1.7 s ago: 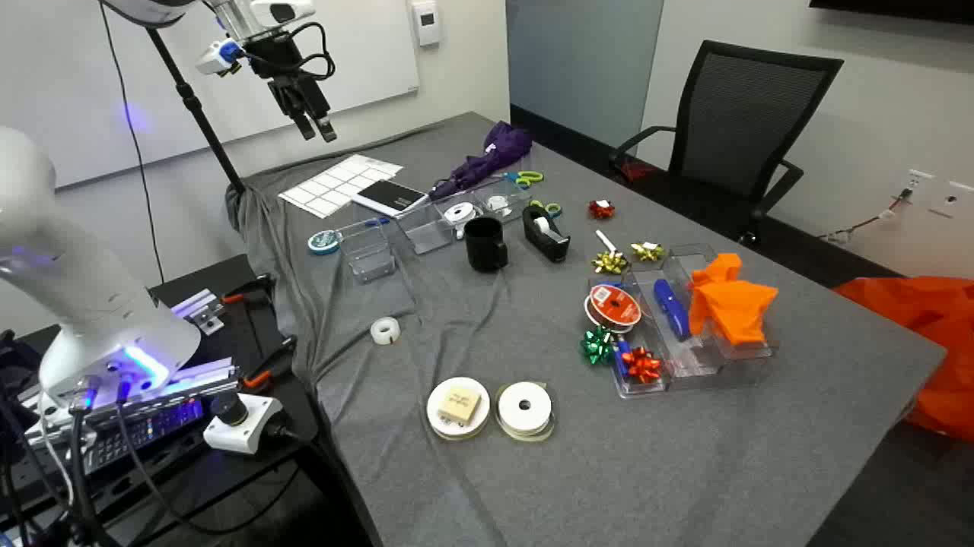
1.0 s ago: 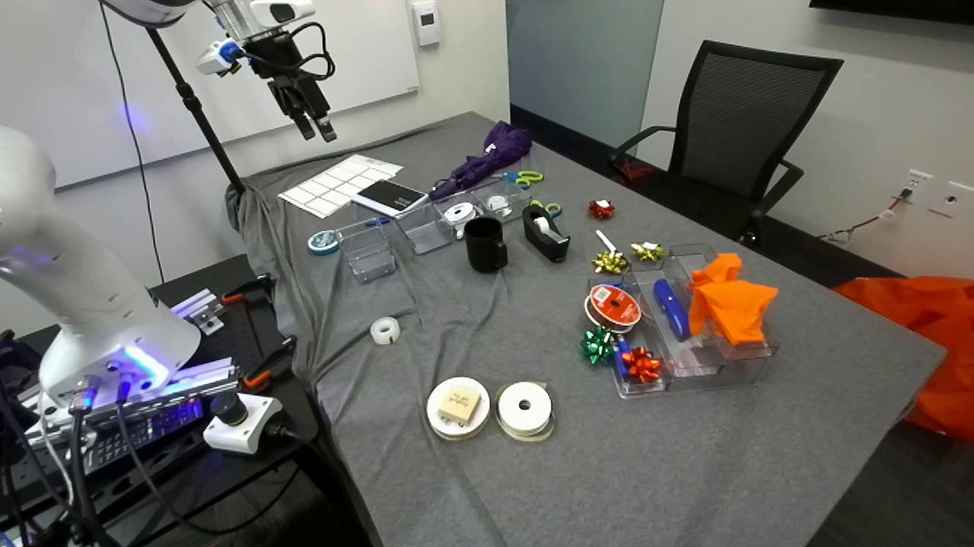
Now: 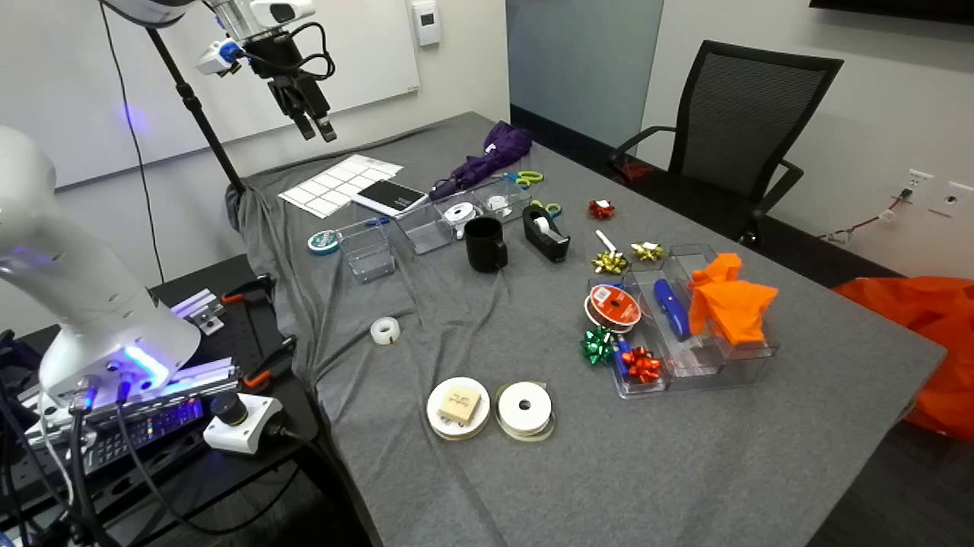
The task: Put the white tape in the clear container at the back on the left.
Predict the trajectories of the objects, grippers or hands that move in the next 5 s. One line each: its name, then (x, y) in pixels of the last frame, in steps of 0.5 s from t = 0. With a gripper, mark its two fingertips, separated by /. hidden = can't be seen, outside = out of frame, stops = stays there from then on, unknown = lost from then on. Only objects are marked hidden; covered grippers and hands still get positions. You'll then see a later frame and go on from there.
gripper: (332, 136)/(312, 135) (336, 139)/(318, 135) (340, 175)/(326, 162) (338, 208)/(325, 196) (341, 207)/(327, 195) (375, 237)/(353, 220) (365, 285)/(340, 260) (379, 311)/(356, 287) (398, 326)/(375, 302) (409, 335)/(385, 312) (407, 332)/(383, 310)

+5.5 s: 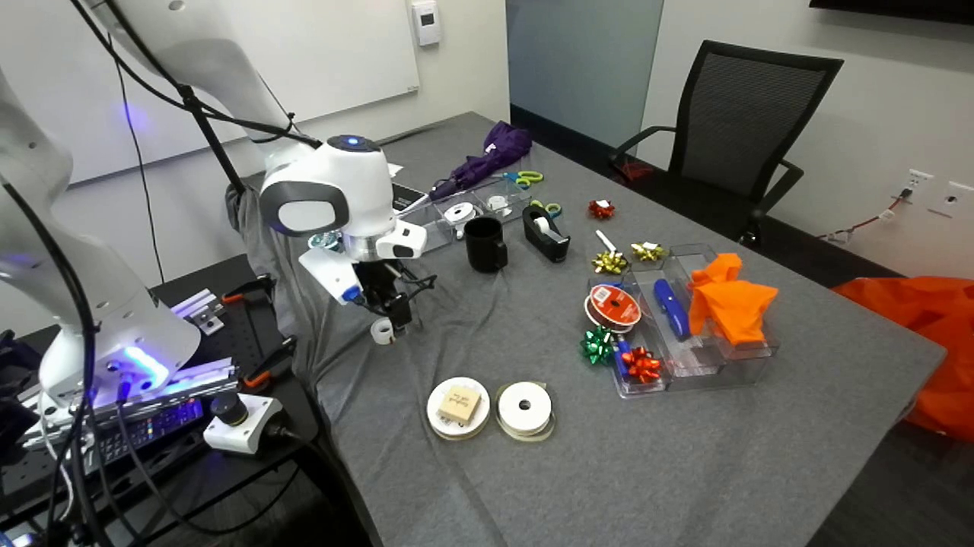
white tape roll: (385, 330) (386, 331) (397, 327) (398, 327) (397, 328) (397, 328) (397, 328) (397, 328) (399, 329) (400, 329) (391, 309)
gripper: (401, 333)/(376, 311) (394, 345)/(372, 325) (388, 344)/(379, 336) (386, 344)/(383, 341) (400, 343)/(382, 329) (418, 321)/(390, 302) (415, 322)/(389, 302) (412, 331)/(386, 310) (410, 338)/(390, 322) (410, 337)/(393, 324) (399, 324)/(382, 311)

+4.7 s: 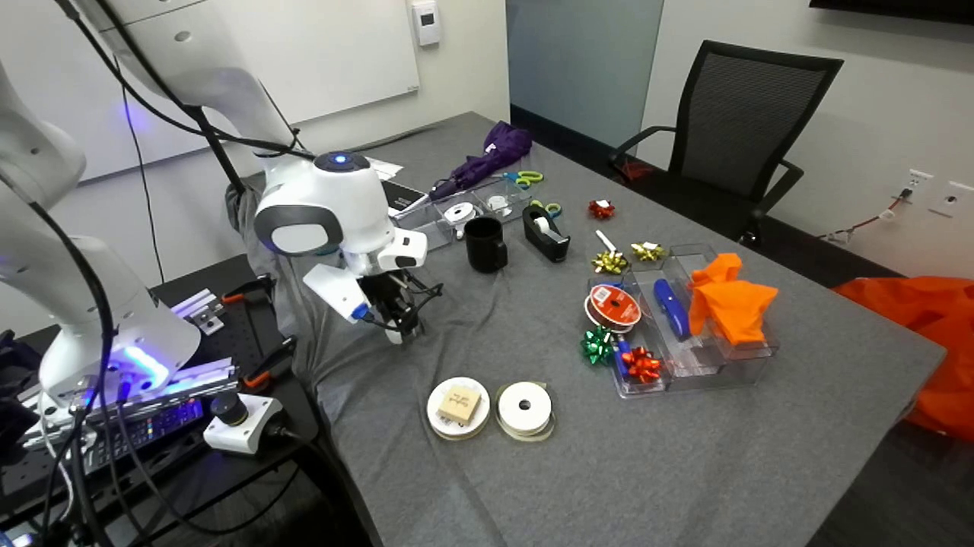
white tape roll: (400, 328) (386, 299) (376, 246) (384, 191) (398, 176) (409, 183) (419, 192) (429, 202) (421, 219) (416, 232) (416, 232)
gripper: (409, 336)/(392, 324) (393, 311)/(377, 297) (380, 258)/(365, 242) (388, 201)/(380, 182) (402, 183)/(397, 165) (408, 177)/(405, 158) (426, 179)/(425, 161) (431, 210)/(430, 192) (438, 211)/(437, 192) stops

